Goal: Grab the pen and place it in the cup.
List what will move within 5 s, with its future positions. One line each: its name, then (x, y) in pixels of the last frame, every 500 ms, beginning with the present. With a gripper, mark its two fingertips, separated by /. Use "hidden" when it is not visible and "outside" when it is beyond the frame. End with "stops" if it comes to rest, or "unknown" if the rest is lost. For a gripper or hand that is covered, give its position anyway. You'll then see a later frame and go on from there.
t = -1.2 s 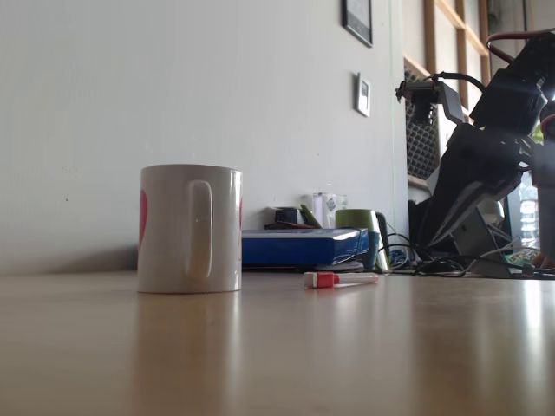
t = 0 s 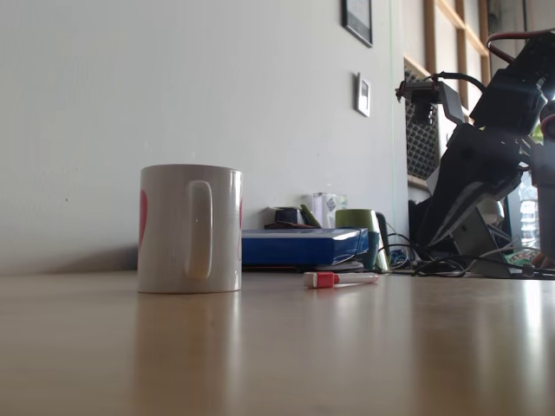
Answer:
gripper: (421, 241)/(421, 241) (421, 241)/(421, 241) (425, 253)/(425, 253) (394, 209)/(394, 209) (404, 214)/(397, 209) (418, 217)/(406, 216) (372, 226)/(356, 223) (362, 263)/(348, 258) (376, 279)/(358, 278) (365, 290)/(345, 288) (371, 290)/(361, 290)

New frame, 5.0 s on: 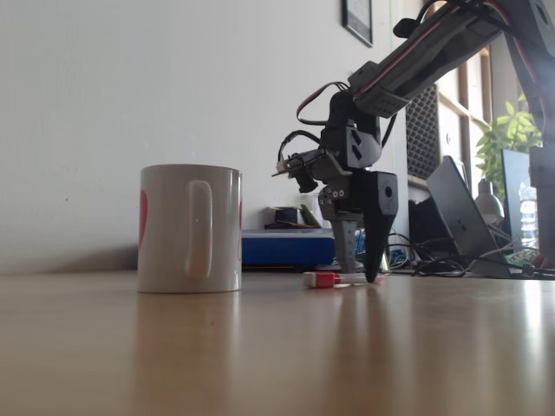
white pen with red cap: (343, 279) (337, 250) (325, 209) (287, 126) (252, 85) (223, 74) (204, 73) (201, 86) (199, 100) (196, 111) (194, 117)
gripper: (371, 290)/(361, 290) (382, 290)/(379, 290) (348, 223)/(346, 222) (300, 139)/(300, 138) (258, 109)/(259, 108) (222, 60)/(223, 61) (194, 99)/(196, 100) (187, 105)/(190, 106) (192, 119)/(195, 120) (196, 134)/(198, 134) (196, 146)/(198, 147)

